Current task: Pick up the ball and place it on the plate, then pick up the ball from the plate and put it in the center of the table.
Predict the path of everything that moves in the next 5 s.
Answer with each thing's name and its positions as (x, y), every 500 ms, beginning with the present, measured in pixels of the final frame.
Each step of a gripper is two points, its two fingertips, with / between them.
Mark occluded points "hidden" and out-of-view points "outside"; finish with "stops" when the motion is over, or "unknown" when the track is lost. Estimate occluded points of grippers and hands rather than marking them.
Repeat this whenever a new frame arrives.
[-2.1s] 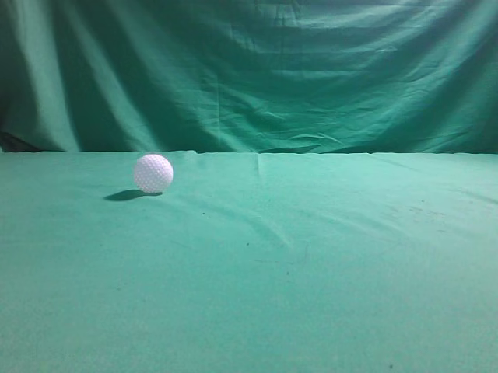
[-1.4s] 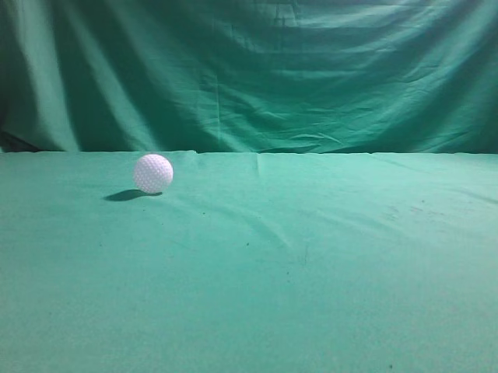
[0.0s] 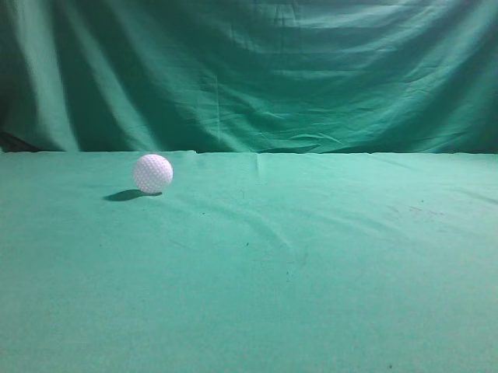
white dimpled ball: (153, 173) (153, 173) (153, 173) (153, 173) (153, 173) (152, 173) (145, 163) hidden hidden hidden hidden
left gripper: outside outside outside (121, 112)/(138, 109) (124, 139)/(165, 138) (131, 174)/(179, 176) (131, 176)/(167, 178) outside outside outside outside

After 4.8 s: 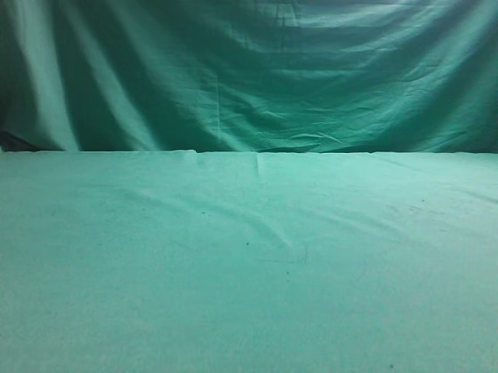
white dimpled ball: hidden hidden hidden (69, 197) (228, 207) (365, 209) (447, 204) (465, 200) (451, 195) stops
right gripper: outside outside outside outside outside outside outside outside (461, 118)/(496, 119) (423, 165)/(496, 161) (405, 200)/(488, 194)

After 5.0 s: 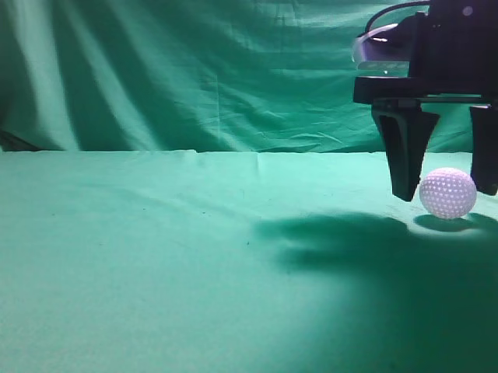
white dimpled ball: (447, 194) (438, 183) (291, 97) (198, 141) (182, 166) (182, 171) stops
right gripper: (405, 200)/(488, 194) (407, 188)/(458, 182) (268, 99)/(309, 97) (176, 145)/(215, 143) (148, 166)/(208, 163) outside outside outside outside outside outside

